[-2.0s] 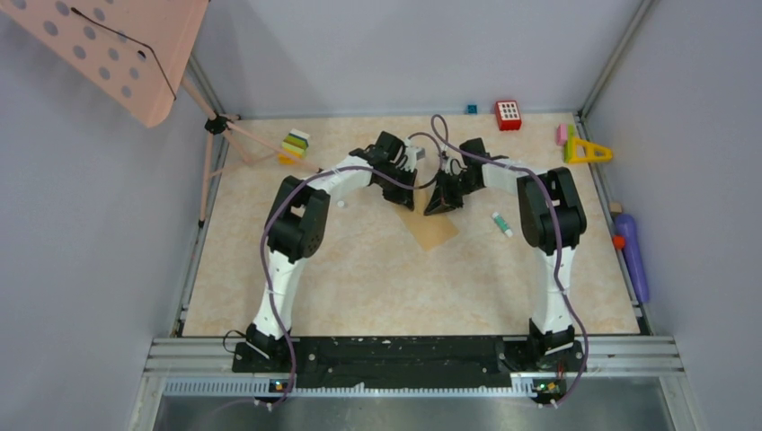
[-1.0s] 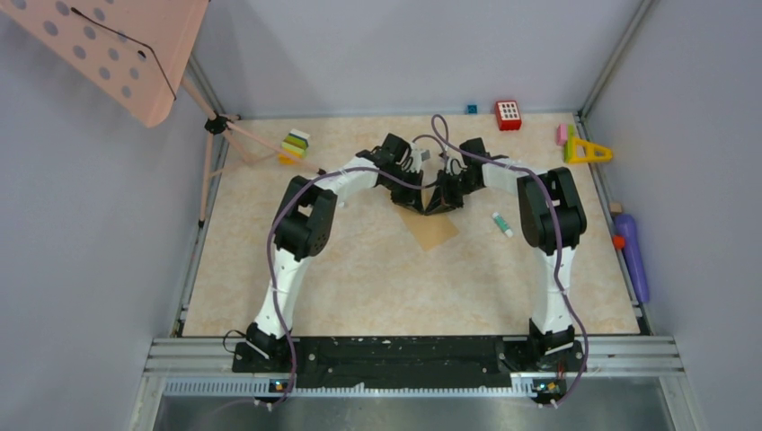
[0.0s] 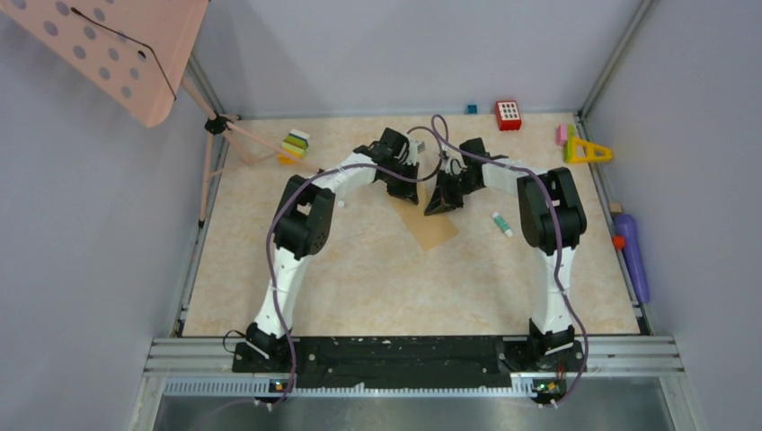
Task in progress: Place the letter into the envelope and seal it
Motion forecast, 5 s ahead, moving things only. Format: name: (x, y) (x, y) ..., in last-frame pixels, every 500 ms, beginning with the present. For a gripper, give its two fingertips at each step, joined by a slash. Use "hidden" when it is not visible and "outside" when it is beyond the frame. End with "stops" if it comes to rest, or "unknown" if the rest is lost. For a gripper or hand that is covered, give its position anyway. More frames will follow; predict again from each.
robot's left gripper: (415, 202)/(416, 203) (416, 202)/(416, 202) (416, 202)/(416, 202) (416, 202)/(416, 202) (416, 202)/(416, 202) (416, 202)/(416, 202) (416, 202)/(416, 202) (416, 202)/(416, 202) (416, 202)/(416, 202) (416, 202)/(416, 202) (404, 192)/(405, 192)

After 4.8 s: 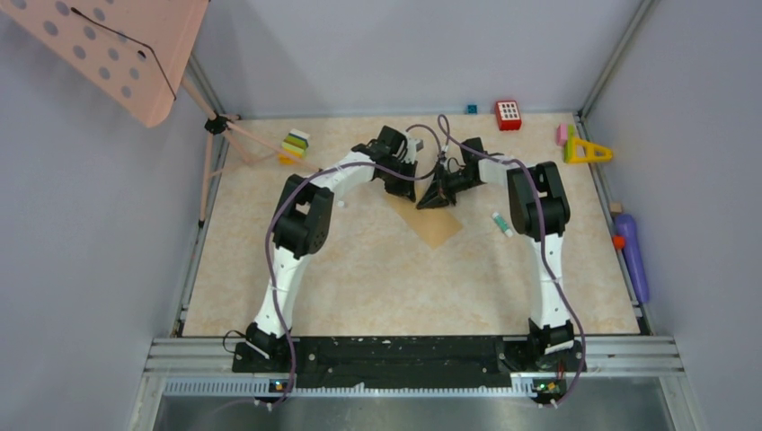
robot's left gripper: (413, 199)/(413, 199) (407, 179)/(408, 179) (414, 190)/(414, 190) stops
robot's right gripper: (417, 209)/(417, 209) (417, 209)/(417, 209) (417, 209)/(417, 209) (417, 207)/(417, 208) (413, 203)/(414, 203) (429, 215)/(429, 215) (436, 218)/(436, 218) (422, 211)/(423, 211) (417, 210)/(417, 210) (426, 218)/(427, 218) (428, 218)/(428, 218)

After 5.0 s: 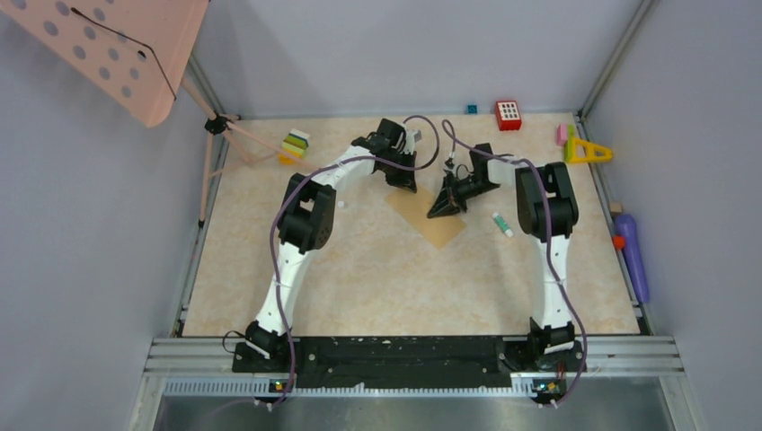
brown envelope: (426, 215) (426, 215) (427, 215) (429, 215) (429, 215) (426, 213) (414, 209) stops
robot's left gripper: (415, 191)/(415, 191) (415, 191)/(415, 191) (415, 192)/(415, 192) (416, 192)/(416, 192) (416, 192)/(416, 192) (412, 192)/(412, 192) (389, 195)/(393, 194) (398, 197)/(407, 193) (377, 199)/(389, 199) (363, 218)/(375, 220) (370, 221)/(383, 224)
robot's right gripper: (427, 217)/(428, 218) (419, 210)/(419, 210) (438, 220)/(438, 220) (432, 210)/(432, 210) (415, 205)/(415, 205) (435, 202)/(438, 204) (453, 186)/(466, 179) (461, 193)/(481, 175) (483, 177)/(506, 160) (484, 181)/(507, 163) (505, 205)/(528, 188)

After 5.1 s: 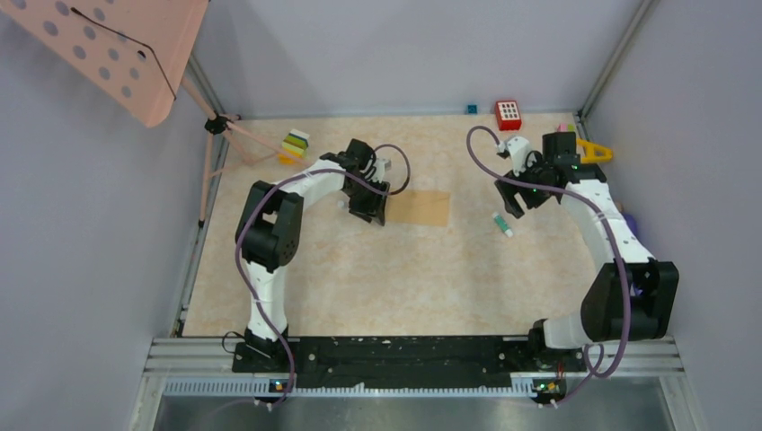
green and white glue stick: (502, 224) (502, 224) (502, 224) (502, 224) (502, 224) (502, 224) (498, 219) (475, 191) (456, 177) (447, 171) (443, 174)
robot's left gripper: (371, 221)/(384, 224) (365, 218)/(379, 221) (364, 213)/(378, 217) (372, 218)/(386, 222) (371, 214)/(385, 218) (353, 198)/(369, 204) (350, 202)/(366, 208) (357, 193)/(376, 201) (407, 148)/(419, 157) (431, 174)/(437, 181) (439, 173)/(441, 179)
robot's right gripper: (508, 209)/(530, 192) (509, 218)/(530, 202) (508, 218)/(529, 202) (515, 223)/(536, 208) (510, 228)/(529, 213) (495, 219)/(509, 209) (496, 226)/(502, 220) (478, 201)/(480, 200) (448, 153)/(449, 153) (449, 161)/(449, 160) (443, 167)/(443, 166)

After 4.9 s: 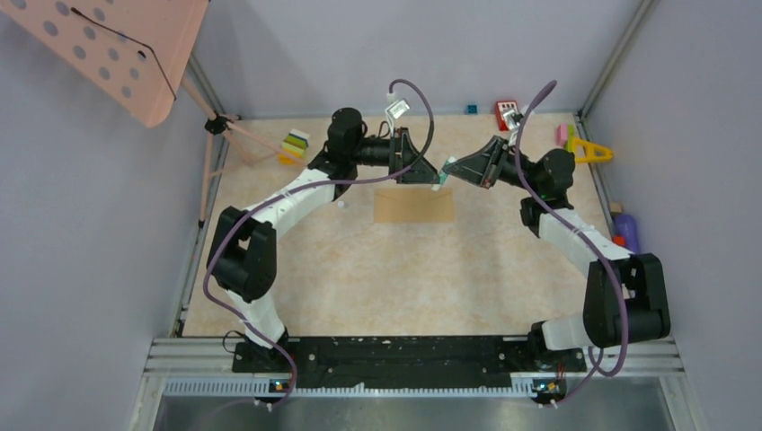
green and white glue stick: (443, 174) (442, 174) (438, 180) (423, 209) (421, 222) stops
robot's left gripper: (438, 172)/(440, 179) (445, 182)/(446, 185) (442, 188)/(443, 190) (418, 218)/(419, 223) (419, 230)/(420, 235) (419, 230)/(419, 236) (418, 231)/(419, 236) (419, 229)/(421, 240) (415, 211)/(418, 225) (423, 224)/(423, 233) (423, 226)/(423, 231)
robot's right gripper: (444, 166)/(444, 166) (441, 167)/(441, 166) (441, 169)/(443, 166) (446, 188)/(451, 188) (433, 209)/(437, 210) (433, 214)/(437, 215) stops

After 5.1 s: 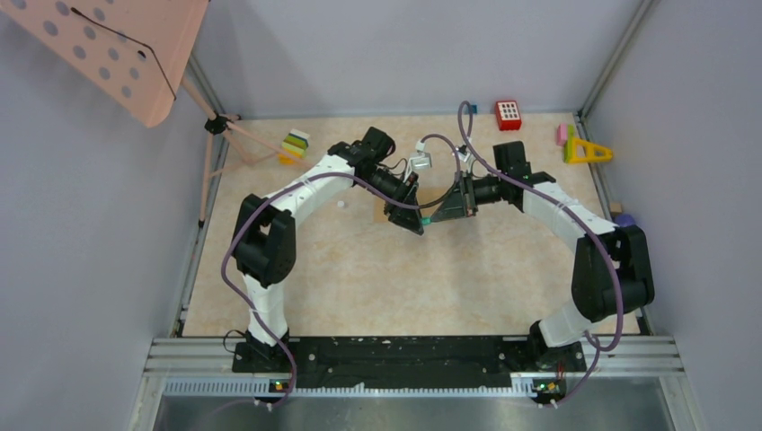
green and white glue stick: (421, 223) (420, 224) (426, 227) (422, 219) (426, 225) (426, 226) (426, 226) (426, 226) (427, 236) (429, 242) (431, 242)
robot's left gripper: (423, 225)/(423, 232) (423, 227)/(424, 230) (430, 229)/(430, 231) (424, 221)/(425, 224) (426, 227)/(427, 233) (425, 229)/(427, 234) (425, 229)/(426, 234) (425, 229)/(426, 235) (426, 239)/(427, 244) (432, 244)/(432, 248) (436, 247)/(435, 250)
robot's right gripper: (432, 218)/(432, 218) (432, 220)/(433, 220) (439, 232)/(441, 217) (450, 220)/(454, 212) (448, 214)/(449, 220) (440, 221)/(441, 225) (438, 223)/(439, 227) (436, 226)/(436, 228) (437, 236)/(437, 236) (441, 242)/(441, 237) (443, 250)/(443, 233)

